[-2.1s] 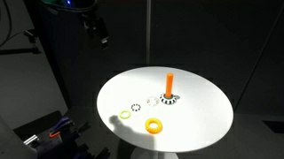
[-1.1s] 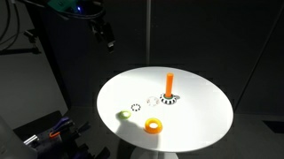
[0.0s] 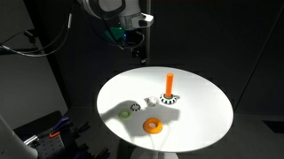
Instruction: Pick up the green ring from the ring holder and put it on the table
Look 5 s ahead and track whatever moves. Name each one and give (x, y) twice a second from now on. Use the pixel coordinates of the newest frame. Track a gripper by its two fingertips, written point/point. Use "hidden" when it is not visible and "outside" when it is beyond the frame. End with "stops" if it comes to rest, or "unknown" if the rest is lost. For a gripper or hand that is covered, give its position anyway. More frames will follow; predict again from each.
gripper: (142, 66)/(135, 59) (153, 73)/(146, 66) (153, 73)/(146, 66) (158, 81)/(152, 73) (163, 89)/(157, 81) (168, 94)/(162, 86) (169, 97)/(163, 90) (169, 99)/(163, 91) (169, 100)/(163, 92) stops

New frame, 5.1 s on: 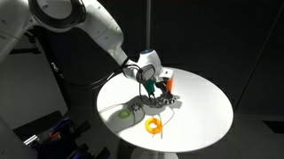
dark green ring: (168, 96) (170, 96) (170, 96) (171, 92) (166, 89) (161, 85) (157, 81) (153, 72) (145, 72) (137, 77) (115, 116)
ring holder with orange peg and striped base: (169, 91) (170, 91) (170, 91) (171, 92) (166, 95) (161, 99) (156, 101) stops
clear ring with beads: (153, 102) (153, 102) (153, 102) (153, 102) (150, 102) (148, 102) (145, 102) stops
gripper: (171, 101)/(165, 93) (171, 99)/(167, 94) (172, 99)/(167, 93) (173, 96)/(169, 90) (170, 93)/(165, 87) (163, 89)/(158, 83) (159, 86)/(154, 80) (155, 74)/(150, 68) (146, 74)/(141, 68) (139, 81)/(134, 75) (138, 85)/(130, 77)

